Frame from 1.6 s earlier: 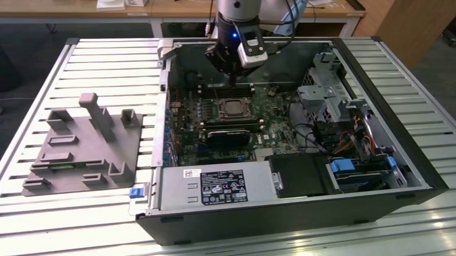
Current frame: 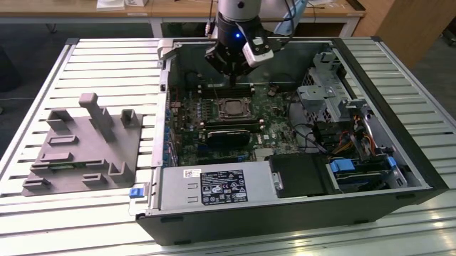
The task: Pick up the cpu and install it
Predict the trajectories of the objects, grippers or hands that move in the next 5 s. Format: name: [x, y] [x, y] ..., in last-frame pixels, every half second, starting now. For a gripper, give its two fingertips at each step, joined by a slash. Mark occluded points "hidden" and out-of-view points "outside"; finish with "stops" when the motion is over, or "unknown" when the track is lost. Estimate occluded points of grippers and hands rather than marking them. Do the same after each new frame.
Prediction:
gripper: [232, 90]/[232, 90] [232, 90]/[232, 90] [229, 91]/[229, 91] [225, 91]/[225, 91] [221, 91]/[221, 91] [218, 92]/[218, 92] [215, 93]/[214, 93] [212, 93]/[212, 93] [210, 93]/[210, 93] [208, 92]/[208, 92] [208, 89]/[207, 89]

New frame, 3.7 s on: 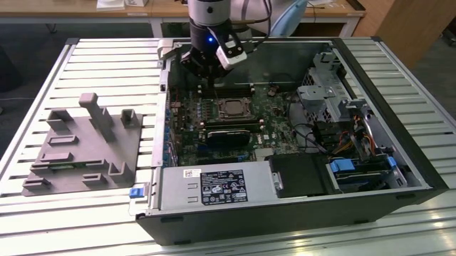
metal CPU socket lever: [216, 92] [216, 92] [216, 92] [216, 92] [217, 92] [218, 92] [219, 92] [226, 93] [230, 94] stops
gripper: [211, 93]/[211, 93] [209, 93]/[209, 93] [208, 91]/[208, 91] [208, 89]/[208, 89] [211, 89]/[211, 89] [215, 89]/[215, 89] [217, 89]/[217, 89] [218, 89]/[218, 89] [219, 89]/[219, 89] stops

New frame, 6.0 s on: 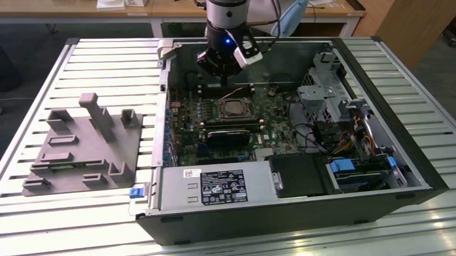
gripper: [224, 90]/[223, 90] [225, 91]/[225, 91] [227, 92]/[226, 92] [228, 92]/[228, 92] [230, 93]/[230, 93] [231, 94]/[231, 94] [232, 94]/[232, 94] [233, 95]/[233, 95] [234, 96]/[234, 96] stops

